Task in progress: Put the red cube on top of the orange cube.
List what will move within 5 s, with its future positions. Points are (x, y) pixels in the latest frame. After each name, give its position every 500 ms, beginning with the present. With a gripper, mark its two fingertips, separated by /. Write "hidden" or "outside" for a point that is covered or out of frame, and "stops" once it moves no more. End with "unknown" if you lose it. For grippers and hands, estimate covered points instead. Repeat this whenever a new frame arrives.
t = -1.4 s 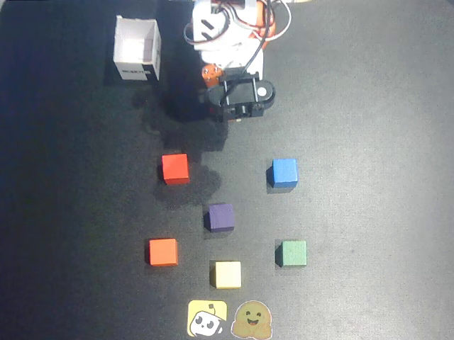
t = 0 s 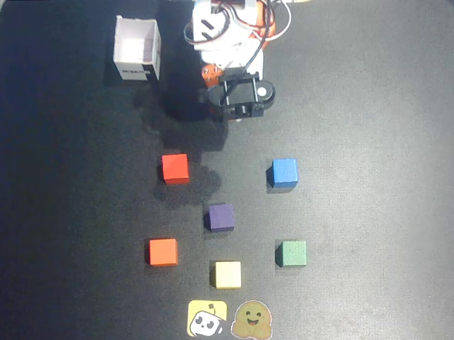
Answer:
gripper: (233, 118)/(233, 118) (233, 118)/(233, 118) (233, 118)/(233, 118) (233, 126)/(228, 125) (219, 149)/(204, 147) (200, 155)/(185, 152) (195, 163)/(180, 160) (193, 161)/(177, 160) (193, 162)/(173, 162) (187, 167)/(167, 166) (185, 173)/(168, 172)

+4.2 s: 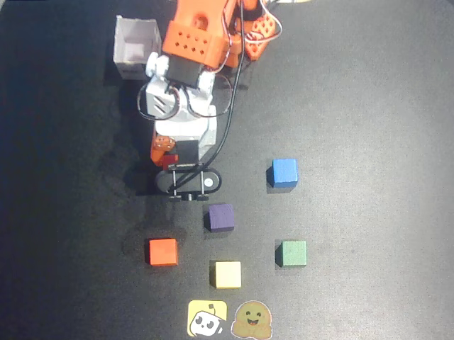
red cube: (175, 169) (175, 168) (174, 168) (174, 168) (185, 170) (196, 171) (191, 182) (172, 203) (161, 221) (161, 231) (161, 237)
gripper: (190, 163)/(170, 162) (186, 169)/(167, 168) (184, 175)/(170, 174) (186, 170)/(171, 169) (198, 173)/(183, 171) (211, 179)/(196, 178) (217, 195)/(201, 194) (185, 214)/(170, 210) (170, 234)/(154, 232) (172, 238)/(156, 237) (173, 243)/(158, 242)

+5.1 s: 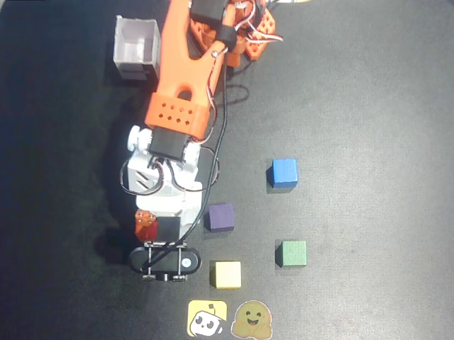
red cube: (161, 237) (160, 241) (158, 242) (158, 245) stops
gripper: (173, 243)/(157, 242) (172, 247)/(157, 246) (171, 249)/(156, 247) (171, 251)/(156, 249) (170, 255)/(155, 252) (171, 255)/(147, 251) (175, 243)/(150, 239) (202, 193)/(200, 193) (223, 178)/(223, 178) (231, 163)/(230, 163) (233, 138)/(233, 138)

